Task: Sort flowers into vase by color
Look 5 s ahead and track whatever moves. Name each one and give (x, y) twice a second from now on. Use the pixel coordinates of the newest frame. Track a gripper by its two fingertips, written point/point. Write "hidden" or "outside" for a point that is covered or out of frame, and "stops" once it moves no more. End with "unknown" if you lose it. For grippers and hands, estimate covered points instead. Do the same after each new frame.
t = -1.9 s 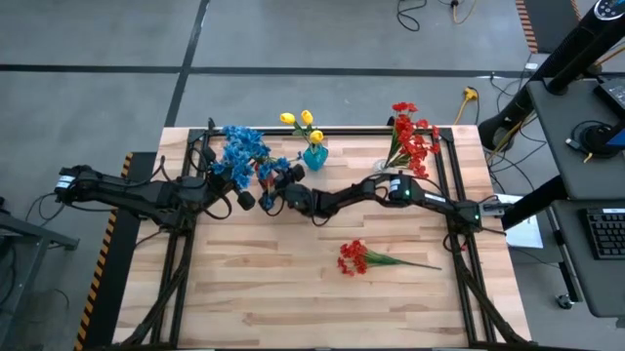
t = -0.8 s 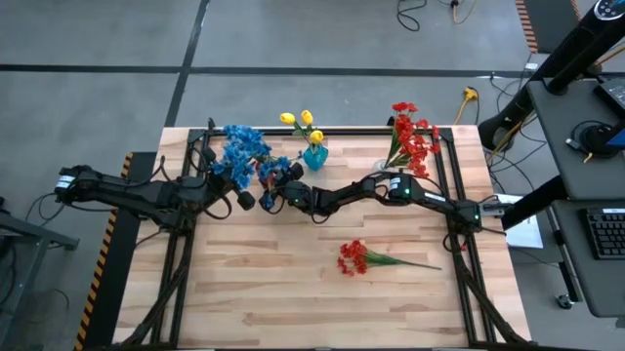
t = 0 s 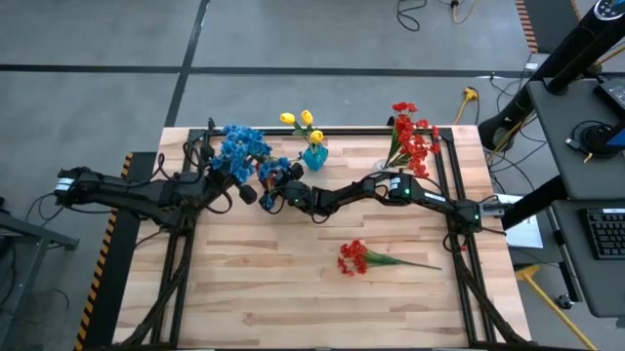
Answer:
robot's left gripper: (252, 152)/(254, 154) (258, 151)/(260, 153) (258, 148)/(260, 150) (260, 150)/(262, 151) (258, 149)/(260, 150) (257, 149)/(259, 151) (257, 150)/(259, 152) (249, 149)/(258, 159) (242, 152)/(253, 164) (235, 152)/(245, 165) (239, 157)/(245, 166)

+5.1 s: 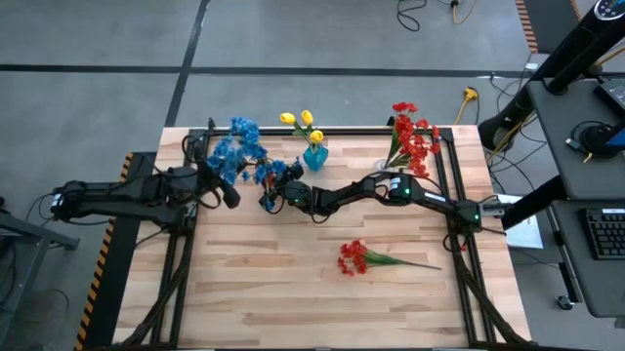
blue flower bunch: (232, 164) (238, 161) (243, 159) (248, 158) (251, 156) (253, 155) (254, 153) stops
robot's left gripper: (241, 159)/(245, 165) (247, 161)/(247, 161) (250, 160)/(250, 160) (253, 161)/(253, 161) (254, 163)/(255, 163) (255, 165)/(255, 166) (254, 165)/(254, 165) (245, 162)/(252, 172) (242, 163)/(251, 174) (241, 163)/(250, 174) (240, 168)/(249, 180)

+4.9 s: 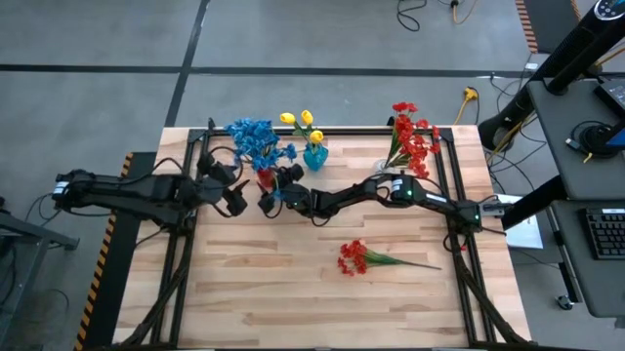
robot's left gripper: (240, 167)/(249, 179) (238, 170)/(247, 182) (238, 173)/(245, 184) (238, 173)/(246, 185) (239, 174)/(246, 185) (239, 174)/(246, 185) (240, 173)/(247, 185) (237, 197)/(241, 210) (234, 221)/(237, 233) (237, 225)/(241, 237) (239, 221)/(243, 234)
robot's right gripper: (257, 182)/(271, 168) (260, 184)/(273, 170) (261, 182)/(274, 169) (260, 183)/(274, 169) (262, 186)/(276, 171) (271, 190)/(284, 174) (308, 202)/(319, 183) (346, 238)/(351, 218) (368, 257)/(370, 236) (377, 270)/(380, 250) (369, 269)/(372, 249)

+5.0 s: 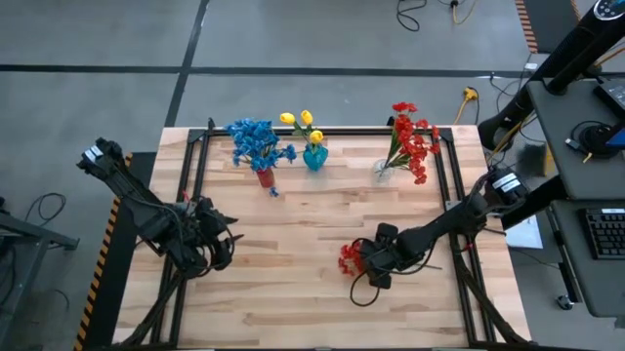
red flower bunch: (375, 258) (373, 258) (364, 260) (339, 225) (343, 177) (361, 142) (376, 130) stops
robot's right gripper: (369, 269)/(372, 249) (367, 265)/(369, 255) (359, 264)/(359, 262) (324, 228)/(325, 227) (321, 174)/(321, 173) (343, 132)/(344, 131) (365, 121)/(366, 120) (367, 120)/(368, 120) (366, 124)/(367, 123) stops

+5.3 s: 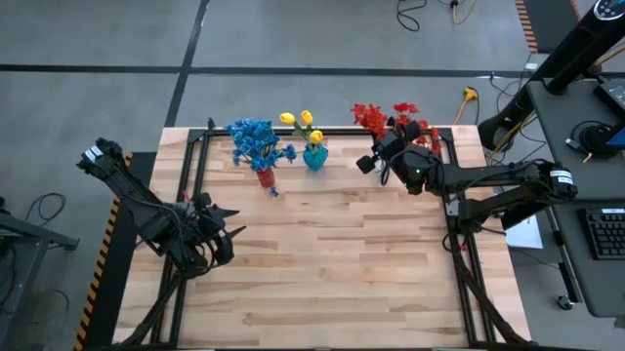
red flower bunch: (378, 133) (381, 130) (382, 125) (387, 118) (392, 112) stops
robot's left gripper: (240, 213)/(246, 226) (240, 213)/(246, 226) (240, 213)/(246, 226) (240, 213)/(246, 226) (240, 213)/(246, 226) (262, 251)/(259, 268) (270, 230)/(268, 246) (234, 282)/(227, 291) (247, 261)/(245, 264) (244, 260)/(244, 260) (246, 252)/(246, 252)
robot's right gripper: (370, 125)/(371, 124) (371, 124)/(377, 120) (375, 125)/(387, 119) (378, 126)/(391, 120) (375, 130)/(388, 123) (354, 166)/(363, 152) (368, 186)/(373, 171) (380, 186)/(385, 172) (388, 193)/(391, 178) (404, 190)/(408, 176) (409, 191)/(412, 177)

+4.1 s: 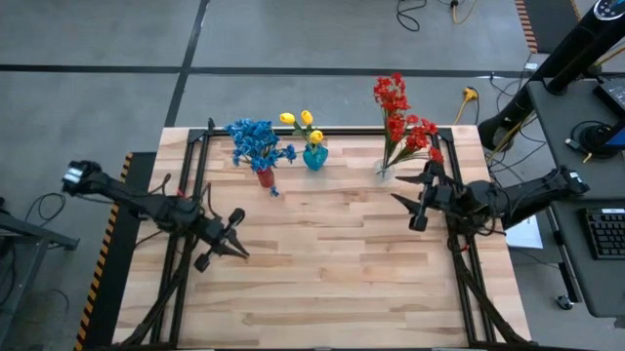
robot's left gripper: (248, 258)/(247, 259) (245, 258)/(245, 258) (246, 250)/(246, 250) (237, 247)/(237, 247) (232, 244)/(232, 244) (234, 245)/(234, 245) (241, 235)/(241, 235) stops
robot's right gripper: (392, 192)/(395, 177) (405, 191)/(409, 177) (409, 191)/(412, 177) (409, 189)/(413, 176) (409, 187)/(413, 174) (401, 195)/(404, 182) (398, 198)/(402, 185) stops

